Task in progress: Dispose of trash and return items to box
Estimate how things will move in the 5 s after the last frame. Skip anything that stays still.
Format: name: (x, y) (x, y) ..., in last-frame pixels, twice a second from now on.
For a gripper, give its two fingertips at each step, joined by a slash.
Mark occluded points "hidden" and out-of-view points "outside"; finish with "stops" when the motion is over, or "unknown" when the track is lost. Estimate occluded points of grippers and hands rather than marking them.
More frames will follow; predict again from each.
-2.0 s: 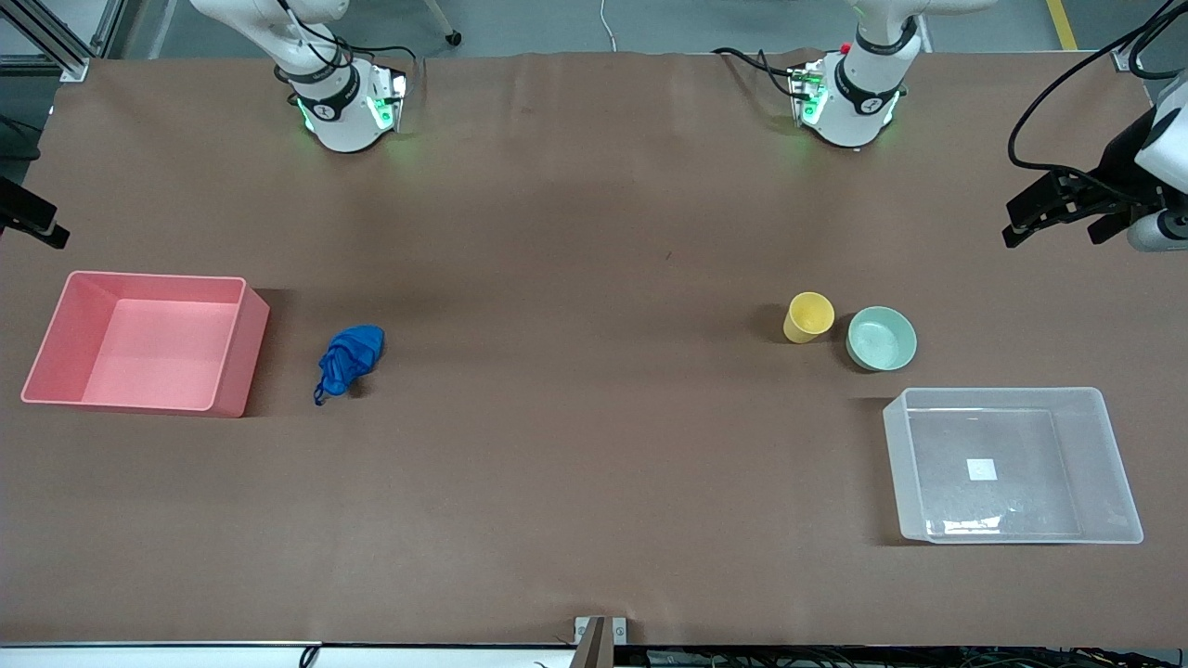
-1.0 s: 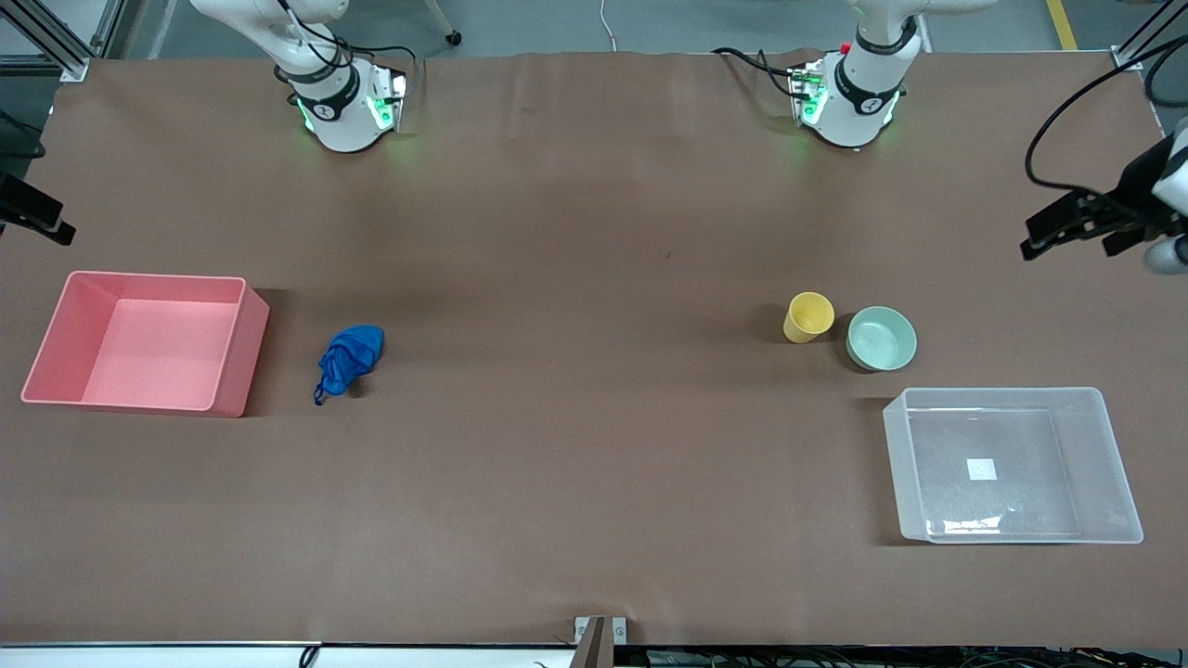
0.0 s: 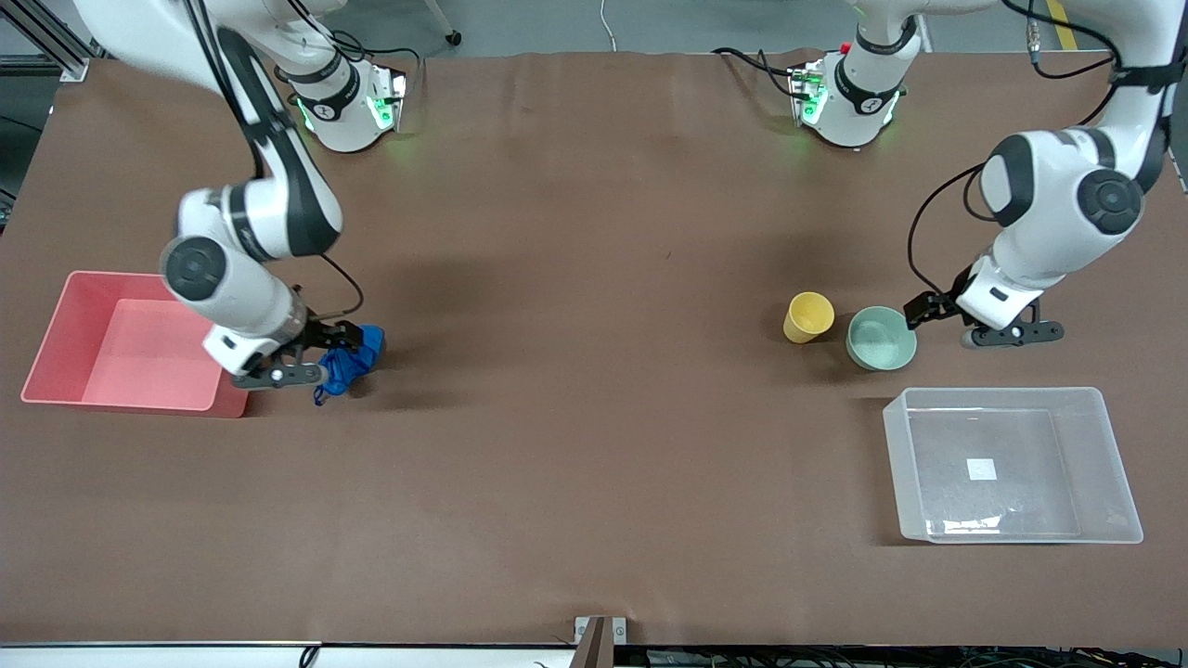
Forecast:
crumpled blue cloth: (349, 360) (349, 360) (347, 360) (239, 333) (128, 337) (185, 342) stops
green bowl: (882, 340) (882, 340) (882, 340) (889, 320) (948, 347) (980, 428) (965, 453) stops
robot's left gripper: (911, 326)/(962, 322) (890, 342)/(936, 337) (893, 340)/(915, 338) (913, 322)/(915, 322) (977, 349)/(979, 349) (1012, 434)/(1014, 433) (986, 452)/(989, 451) (1002, 470)/(1026, 468) (978, 398)/(1037, 401) (873, 316)/(924, 326) (845, 306)/(886, 316)
robot's right gripper: (299, 353)/(352, 349) (321, 363)/(366, 360) (336, 364)/(352, 363) (232, 340)/(242, 340) (110, 340)/(119, 340) (171, 346)/(187, 345) (96, 354)/(153, 352) (88, 313)/(158, 324) outside/(65, 243) (5, 235)/(78, 247) outside/(56, 219)

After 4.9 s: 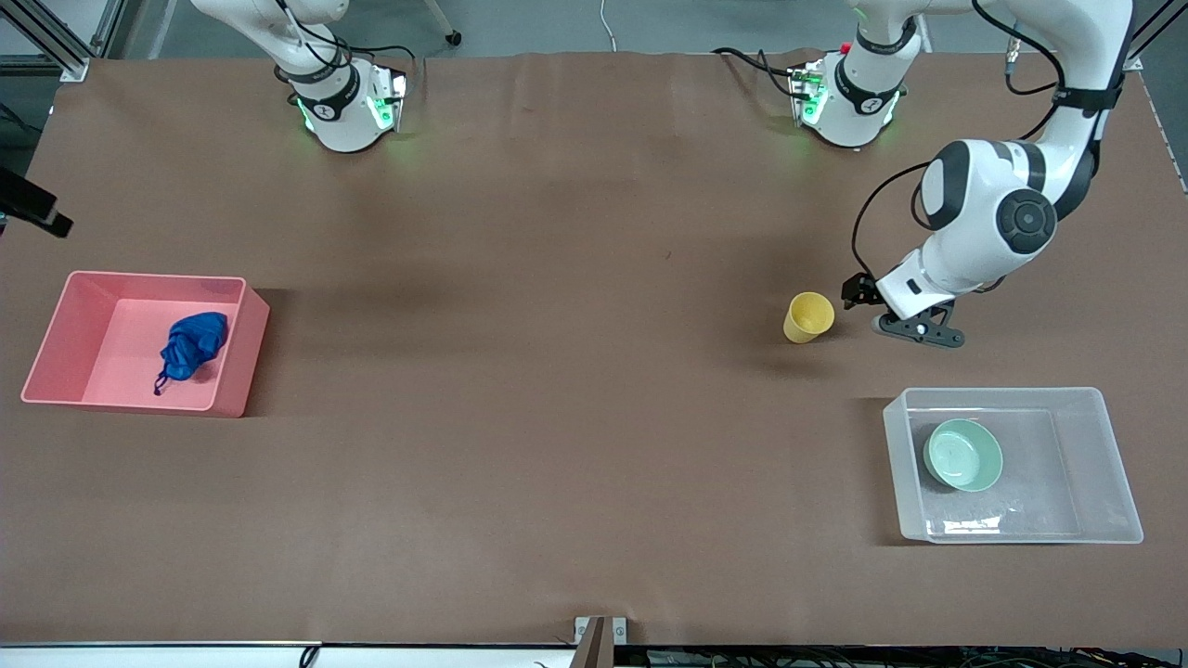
yellow cup: (807, 317) (807, 317) (807, 315) (831, 326) (903, 364) (942, 397) (968, 427) (976, 441) stops
robot's left gripper: (848, 305)/(892, 315) (828, 308)/(868, 319) (820, 314)/(836, 318) (826, 322)/(828, 322) (918, 359)/(919, 359) (987, 429)/(989, 429) (998, 434)/(1000, 434) (995, 448)/(1025, 453) (1049, 438)/(1124, 448) (1059, 331)/(1138, 337) (1086, 251)/(1174, 257)

